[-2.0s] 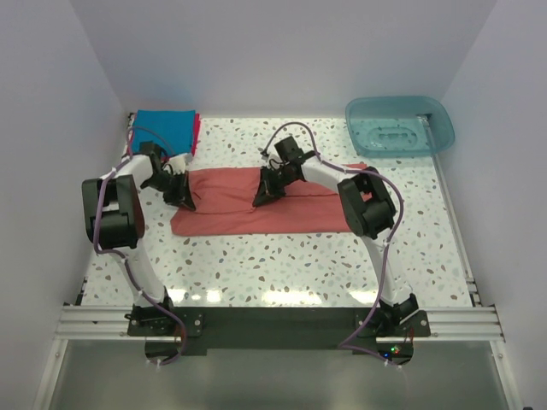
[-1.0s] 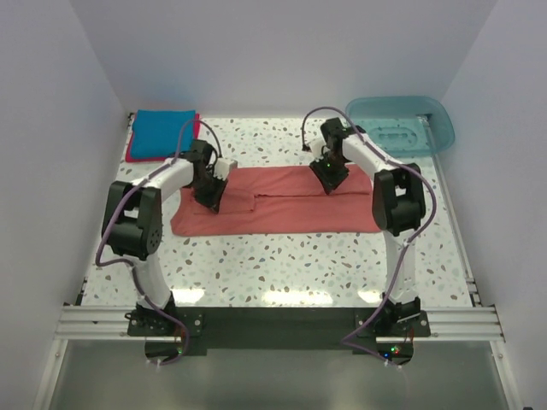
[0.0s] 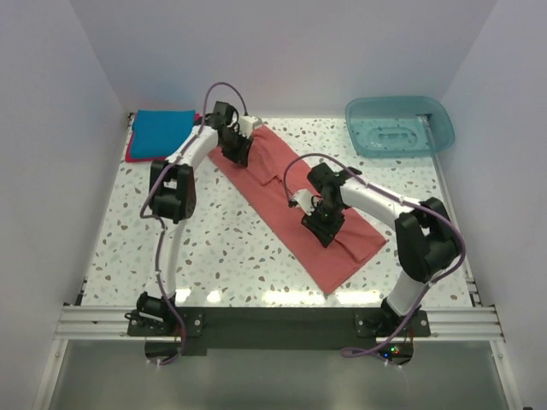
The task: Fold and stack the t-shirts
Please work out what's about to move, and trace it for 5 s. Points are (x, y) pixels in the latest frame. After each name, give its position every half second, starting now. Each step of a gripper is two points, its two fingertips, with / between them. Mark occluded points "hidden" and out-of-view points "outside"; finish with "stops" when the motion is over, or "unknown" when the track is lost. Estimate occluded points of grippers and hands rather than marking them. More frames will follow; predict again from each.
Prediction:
salmon red t-shirt: (296, 208) (295, 209) (295, 214) (279, 218) (274, 205) (271, 196) (271, 196) (271, 196) (271, 196) (272, 193) (273, 180)
robot's left gripper: (243, 163)/(247, 165) (238, 143)/(246, 148) (236, 176)/(243, 179) (239, 185)/(245, 187) (249, 160)/(254, 162) (234, 154)/(245, 161) (228, 239)/(224, 259) (235, 263)/(226, 280) (234, 268)/(231, 274) (238, 261)/(238, 261) (242, 217)/(242, 217)
robot's right gripper: (325, 245)/(330, 238) (344, 245)/(346, 240) (335, 260)/(336, 257) (284, 274)/(286, 267) (298, 210)/(303, 204) (300, 191)/(306, 183) (305, 278)/(301, 260) (302, 286)/(296, 269) (299, 277)/(296, 268) (295, 271)/(295, 270) (293, 226)/(293, 226)

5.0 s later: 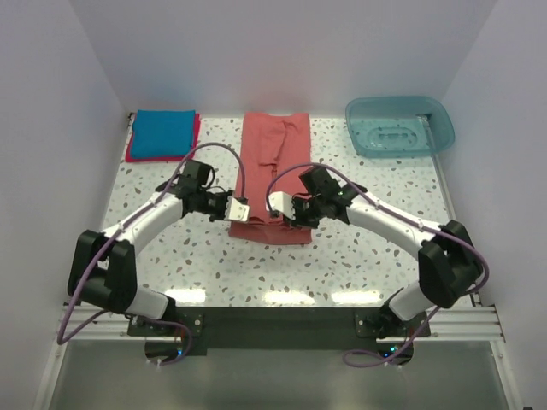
salmon red t-shirt: (273, 180) (273, 171) (273, 168) (273, 167) (273, 167) (273, 167) (274, 163) (275, 156) (278, 186) (279, 212) (277, 206)
robot's left gripper: (242, 214)/(242, 214) (244, 179)/(244, 179) (246, 164)/(246, 164) (243, 154)/(243, 163) (233, 188)/(233, 198) (239, 210)/(238, 220) (240, 210)/(240, 210) (241, 187)/(241, 187) (242, 229)/(242, 229) (245, 192)/(245, 192) (251, 165)/(251, 165)
robot's right gripper: (293, 224)/(293, 223) (296, 188)/(296, 187) (294, 173)/(294, 172) (296, 173)/(297, 160) (301, 194)/(302, 182) (300, 223)/(299, 213) (300, 213)/(300, 213) (305, 191)/(305, 191) (314, 225)/(314, 225) (314, 204)/(314, 204) (309, 185)/(309, 184)

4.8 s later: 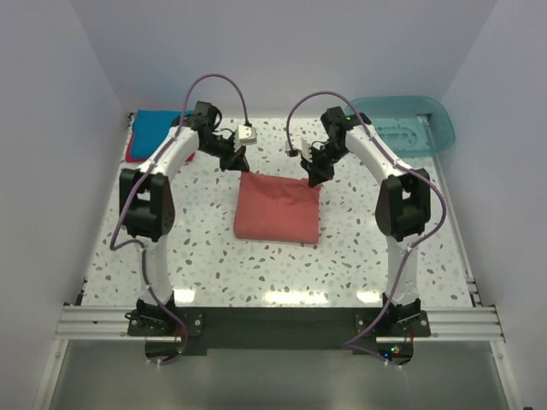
salmon red t-shirt: (278, 208) (277, 203) (273, 244) (270, 251) stops
robot's left gripper: (250, 169)/(250, 169) (250, 170)/(250, 170) (241, 206)/(241, 206) (254, 208)/(253, 219) (274, 220)/(271, 232) (274, 230)/(274, 230) (273, 230)/(273, 230) (274, 222)/(274, 222) (278, 217)/(278, 217) (274, 207)/(271, 220) (243, 186)/(243, 197)
robot's right gripper: (310, 185)/(310, 185) (307, 186)/(307, 185) (305, 225)/(305, 225) (300, 203)/(301, 201) (284, 207)/(286, 207) (280, 214)/(281, 214) (268, 226)/(269, 226) (267, 236)/(268, 236) (267, 236)/(268, 236) (269, 230)/(271, 230) (279, 209)/(284, 205)

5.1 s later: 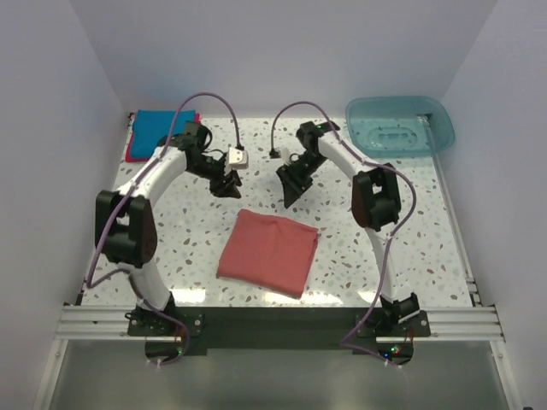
salmon red t-shirt: (268, 254) (268, 254) (268, 254) (271, 253) (277, 244) (277, 219) stops
robot's left gripper: (242, 186)/(242, 197) (247, 200)/(248, 208) (248, 214)/(248, 217) (248, 215)/(248, 215) (250, 213)/(250, 213) (240, 179)/(244, 185) (261, 205)/(264, 208) (255, 241)/(256, 238) (243, 235)/(246, 234) (242, 252)/(244, 250) (210, 206)/(218, 205)
robot's right gripper: (286, 207)/(292, 202) (305, 221)/(311, 217) (307, 234)/(309, 232) (311, 224)/(311, 224) (321, 222)/(321, 222) (310, 193)/(319, 184) (283, 215)/(289, 213) (291, 245)/(295, 248) (301, 239)/(306, 240) (306, 247)/(309, 248) (284, 205)/(289, 199)

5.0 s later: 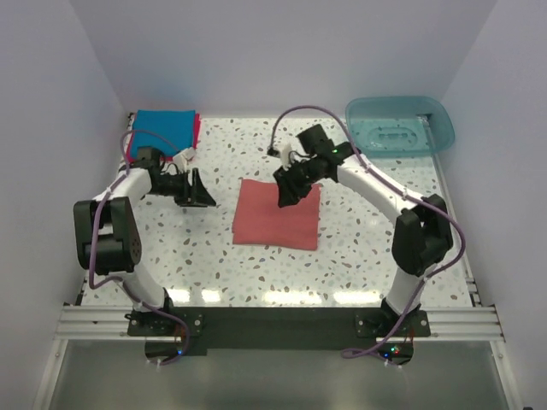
salmon red t-shirt: (277, 214) (277, 214) (277, 214) (278, 214) (280, 214) (278, 217) (278, 219) (256, 178) (221, 146) (208, 133) (194, 115)
robot's left gripper: (208, 205)/(216, 203) (198, 205)/(210, 200) (195, 206)/(207, 201) (199, 219)/(211, 212) (221, 218)/(232, 208) (244, 218)/(251, 207) (254, 218)/(256, 215) (242, 176)/(243, 176) (209, 139)/(211, 140) (195, 126)/(197, 127) (188, 110)/(190, 111)
robot's right gripper: (279, 205)/(284, 198) (245, 239)/(248, 228) (235, 250)/(237, 238) (236, 239)/(236, 238) (235, 230)/(235, 229) (232, 231)/(233, 231) (232, 231)/(232, 230) (249, 214)/(260, 191) (280, 205)/(294, 183) (283, 208)/(296, 186) (285, 211)/(298, 188)

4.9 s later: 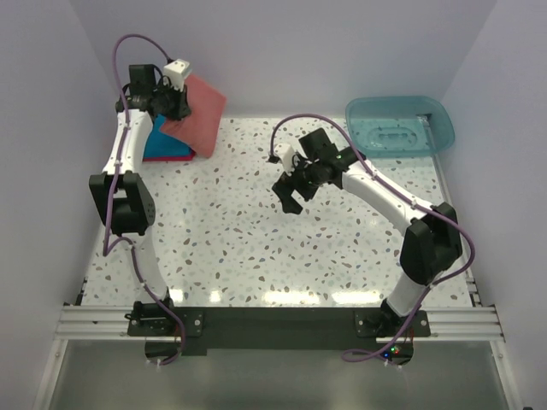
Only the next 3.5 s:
salmon red t-shirt: (194, 115) (194, 115) (178, 118) (165, 124) (161, 129) stops
robot's left gripper: (188, 110)/(190, 111) (186, 111)/(188, 112) (167, 110)/(169, 110) (148, 121)/(150, 122) (121, 107)/(141, 117) (117, 106)/(124, 109) (129, 148)/(133, 150) (113, 132)/(138, 138)
robot's right gripper: (284, 210)/(298, 188) (286, 211)/(299, 189) (284, 210)/(297, 187) (283, 209)/(296, 187) (285, 212)/(298, 191) (292, 221)/(305, 200) (295, 226)/(308, 204) (303, 221)/(317, 198)

